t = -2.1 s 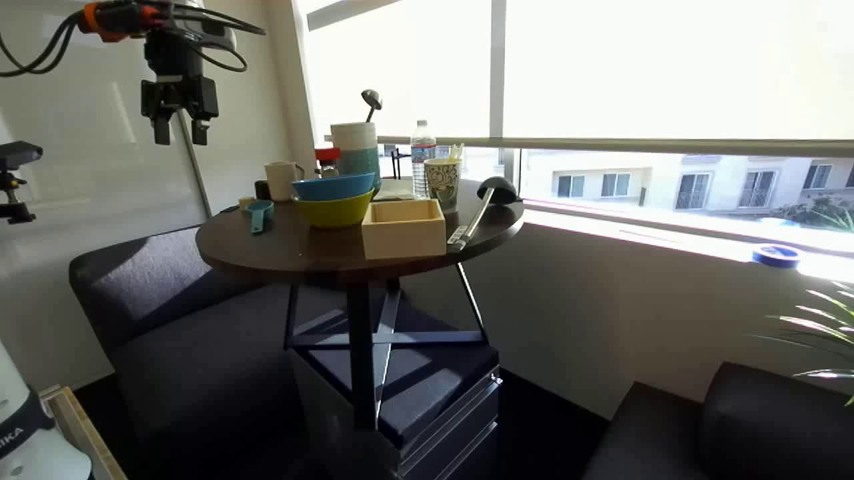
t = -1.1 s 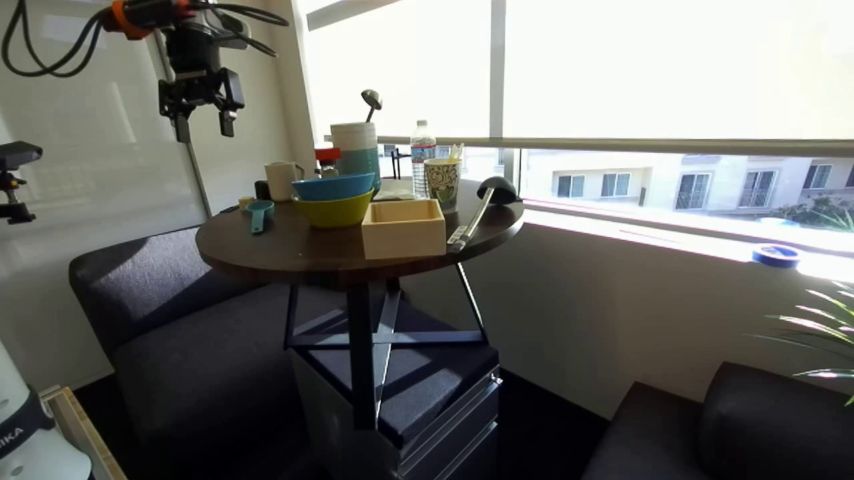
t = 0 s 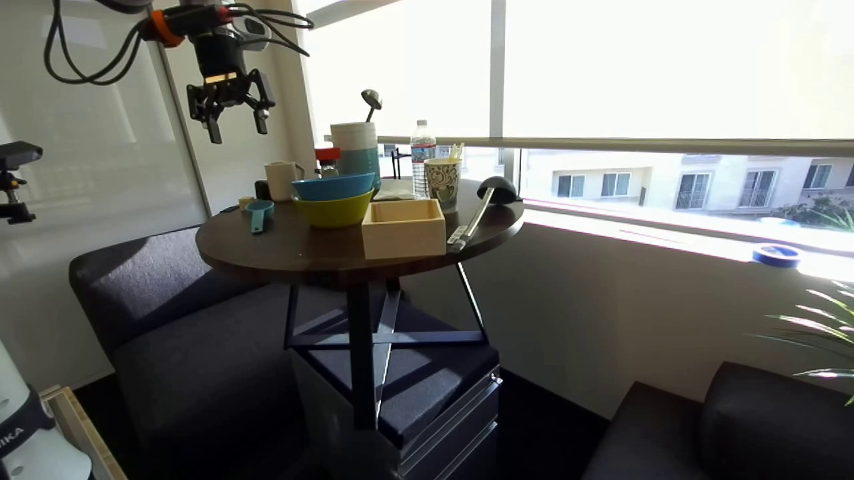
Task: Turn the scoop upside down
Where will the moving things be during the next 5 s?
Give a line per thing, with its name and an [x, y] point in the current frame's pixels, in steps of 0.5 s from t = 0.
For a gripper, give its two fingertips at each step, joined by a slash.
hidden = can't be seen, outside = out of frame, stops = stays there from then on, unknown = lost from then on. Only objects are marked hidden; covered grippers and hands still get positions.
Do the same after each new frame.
gripper: [262, 133]/[220, 142] [247, 159]/[205, 155] [256, 187]/[218, 178] [268, 206]/[230, 200] [263, 215]/[224, 207] [261, 220]/[222, 211] [259, 221]/[220, 211] [245, 225]/[206, 213] [240, 220]/[203, 204] [250, 217]/[213, 204] [251, 222]/[218, 210]

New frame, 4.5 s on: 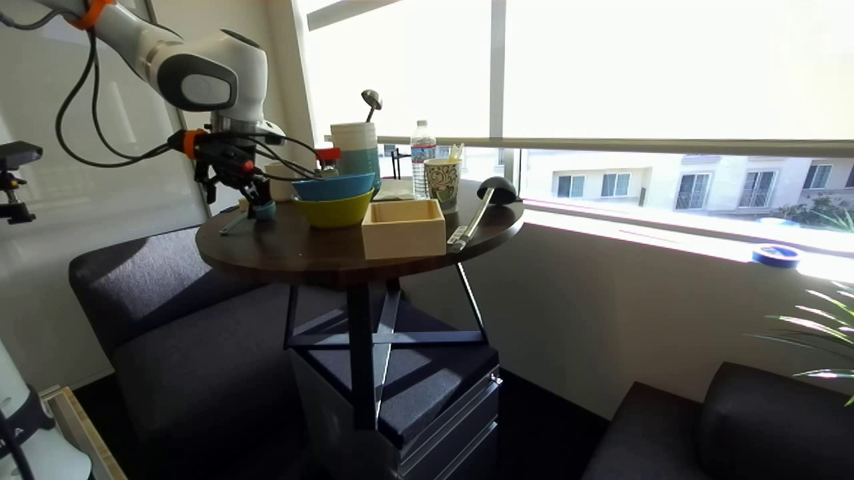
teal measuring scoop: [252, 216] [252, 215] [251, 214] [252, 209] [260, 190] [262, 191] [260, 200] [259, 209] [263, 215] [269, 219] [270, 221]
gripper: [250, 217]/[213, 203] [251, 222]/[217, 210] [243, 222]/[228, 217] [239, 218]/[236, 218] [251, 201]/[248, 201] [258, 192]/[256, 192] [250, 209]/[247, 210] [249, 219]/[246, 220] [252, 223]/[246, 226] [258, 220]/[237, 231] [257, 220]/[235, 231]

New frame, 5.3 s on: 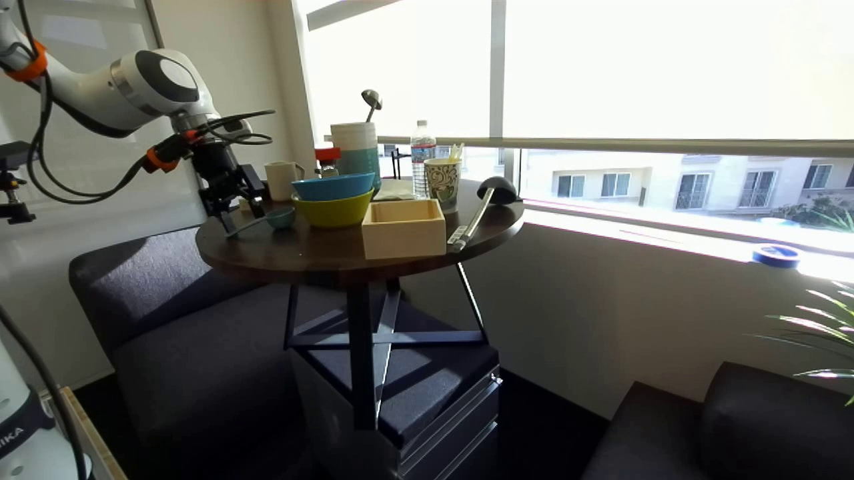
teal measuring scoop: [270, 221] [270, 221] [271, 221] [272, 220] [273, 218] [268, 208] [262, 201] [252, 207] [248, 215] [249, 222] [248, 228]
gripper: [260, 216]/[234, 229] [254, 224]/[234, 230] [253, 228]/[239, 227] [267, 225]/[253, 221] [267, 227]/[260, 224] [259, 222]/[258, 221] [251, 213]/[249, 213] [243, 219]/[242, 220] [241, 228]/[239, 230] [243, 229]/[238, 232] [249, 219]/[231, 234]

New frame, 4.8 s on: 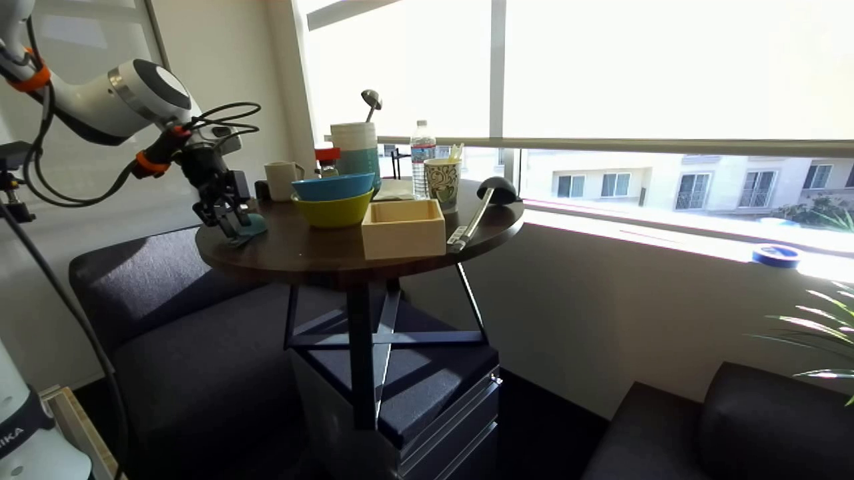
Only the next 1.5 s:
gripper: [247, 224]/[234, 235] [256, 206]/[231, 227] [259, 184]/[232, 197] [242, 188]/[218, 189]

